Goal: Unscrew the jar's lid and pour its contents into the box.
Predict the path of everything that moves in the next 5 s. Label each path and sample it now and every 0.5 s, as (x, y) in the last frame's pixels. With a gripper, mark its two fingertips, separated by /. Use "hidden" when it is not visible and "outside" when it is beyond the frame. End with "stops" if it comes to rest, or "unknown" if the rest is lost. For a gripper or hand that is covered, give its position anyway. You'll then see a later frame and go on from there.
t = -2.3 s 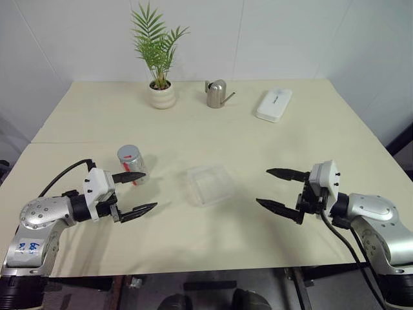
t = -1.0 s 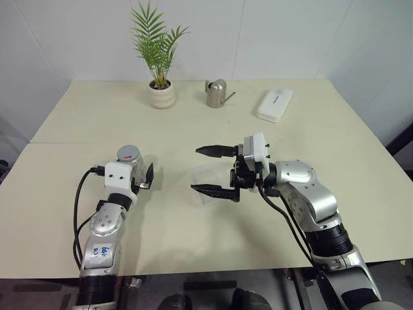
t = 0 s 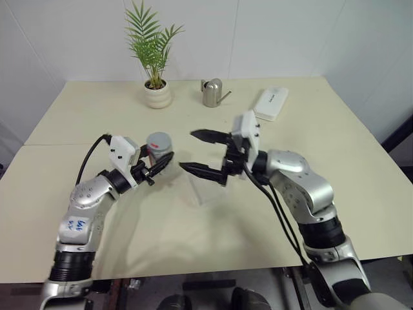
silver jar with red stripe: (161, 156) (176, 162) (180, 164) (185, 166) (197, 174) (197, 173) (192, 170) (188, 166) (187, 173) (186, 173) (188, 170)
gray lid with red mark: (159, 141) (174, 147) (178, 149) (183, 150) (196, 158) (195, 156) (190, 152) (187, 148) (185, 156) (184, 157) (187, 154)
left gripper: (161, 143)/(174, 152) (175, 150)/(186, 162) (180, 152)/(191, 165) (185, 154)/(195, 167) (202, 159)/(210, 178) (201, 158)/(210, 177) (196, 154)/(205, 173) (192, 150)/(201, 169) (191, 157)/(200, 175) (191, 158)/(200, 175) (193, 155)/(202, 173)
right gripper: (190, 133)/(178, 163) (178, 129)/(166, 158) (178, 133)/(167, 157) (177, 138)/(168, 156) (183, 147)/(187, 171) (179, 144)/(184, 171) (173, 136)/(174, 167) (167, 129)/(166, 163) (210, 119)/(208, 148) (200, 121)/(201, 153) (174, 129)/(174, 163)

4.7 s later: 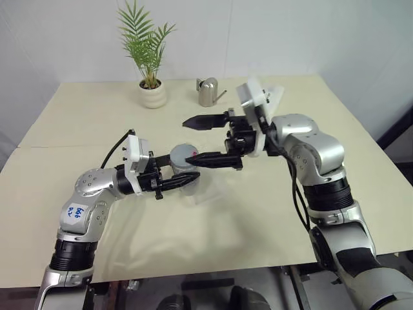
right gripper: (182, 124)/(185, 160) (169, 133)/(167, 165) (186, 131)/(185, 161) (215, 125)/(211, 152) (194, 129)/(191, 158) (173, 132)/(170, 164) (207, 125)/(205, 153) (204, 122)/(202, 151) (188, 130)/(187, 160) (177, 138)/(176, 169) (183, 136)/(182, 165)

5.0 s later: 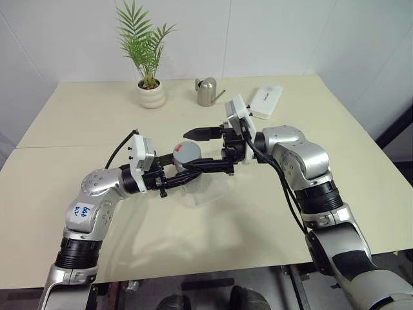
silver jar with red stripe: (188, 170) (188, 170) (188, 170) (188, 169) (181, 174) (174, 166) (174, 158) (184, 139) (202, 134) (199, 135) (160, 124)
gray lid with red mark: (187, 153) (187, 154) (187, 154) (186, 151) (241, 149) (278, 180) (276, 181) (281, 183) stops
small brown capsule: hidden hidden hidden hidden hidden hidden hidden hidden hidden (210, 183) (200, 185)
left gripper: (193, 155)/(202, 172) (193, 155)/(202, 172) (193, 156)/(202, 172) (192, 153)/(201, 170) (185, 161)/(194, 176) (177, 152)/(188, 166) (179, 144)/(187, 158) (189, 136)/(198, 135) (209, 138)/(218, 135) (206, 136)/(213, 137) (162, 125)/(171, 114)
right gripper: (183, 136)/(182, 165) (190, 139)/(190, 169) (174, 136)/(176, 168) (170, 141)/(170, 161) (232, 138)/(226, 152) (277, 169)/(263, 179) (283, 143)/(269, 163) (269, 150)/(255, 172) (259, 156)/(245, 178) (257, 155)/(243, 175) (255, 157)/(243, 178)

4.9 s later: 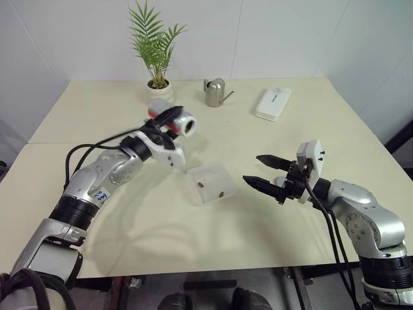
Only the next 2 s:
silver jar with red stripe: (172, 118) (111, 147) (80, 165) (75, 168) (77, 168)
left gripper: (177, 121)/(183, 107) (101, 141)/(120, 141) (71, 158)/(95, 156) (51, 182)/(85, 185) (102, 170)/(123, 197)
right gripper: (256, 157)/(243, 177) (254, 158)/(243, 180) (250, 160)/(240, 185) (247, 158)/(240, 185) (261, 149)/(253, 177)

